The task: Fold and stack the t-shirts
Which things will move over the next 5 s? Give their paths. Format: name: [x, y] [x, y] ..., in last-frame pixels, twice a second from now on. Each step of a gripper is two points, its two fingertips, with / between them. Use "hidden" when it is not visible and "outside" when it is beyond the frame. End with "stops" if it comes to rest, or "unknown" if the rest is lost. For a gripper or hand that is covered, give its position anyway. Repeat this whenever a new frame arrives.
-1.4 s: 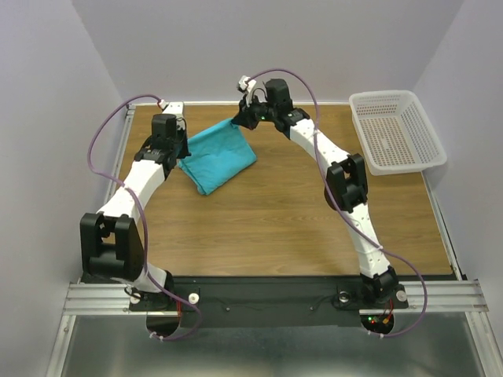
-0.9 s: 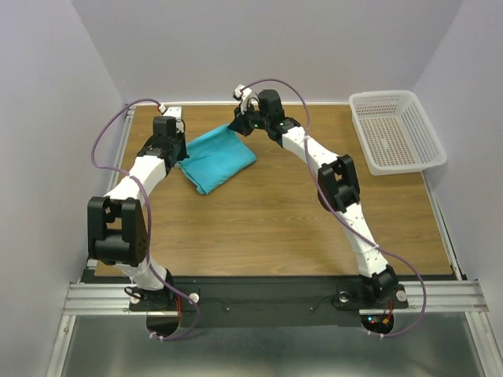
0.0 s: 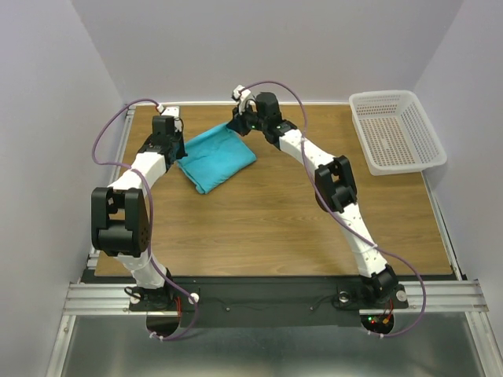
turquoise t-shirt: [215, 158] [213, 159] [212, 159] [211, 159] [211, 159] [211, 159] [211, 159] [211, 159] [210, 158] [190, 154] [168, 150]
robot's left gripper: [179, 150]/[179, 150] [173, 154]/[179, 154] [156, 140]/[176, 136] [204, 175]/[209, 172] [208, 183]/[208, 183] [194, 168]/[204, 163] [192, 187]/[203, 178] [196, 192]/[206, 183] [203, 185]/[203, 185] [163, 170]/[163, 170] [138, 163]/[138, 163]
robot's right gripper: [229, 123]/[229, 123] [226, 129]/[235, 121] [244, 126]/[254, 113] [268, 173]/[270, 168] [276, 181]/[278, 177] [287, 176]/[290, 169] [301, 183]/[308, 173] [304, 185]/[310, 176] stops

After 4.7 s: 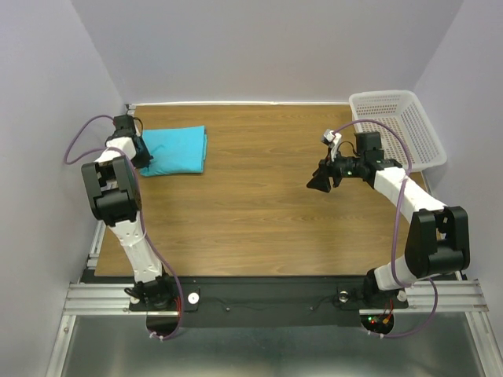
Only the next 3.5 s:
turquoise t-shirt: [173, 151] [163, 149] stops
robot's left gripper: [147, 166]/[147, 166] [130, 165]/[135, 164] [119, 140]/[124, 138] [152, 150]/[154, 148] [159, 152]/[170, 150] [152, 163]/[174, 159] [154, 169]/[177, 165] [154, 169]/[177, 166]
robot's right gripper: [306, 184]/[312, 175] [306, 184]/[312, 175] [306, 184]/[312, 175] [307, 185]/[312, 175] [315, 180]/[327, 167] [343, 158]/[370, 155] [353, 162]/[381, 165] [354, 162]/[382, 164]

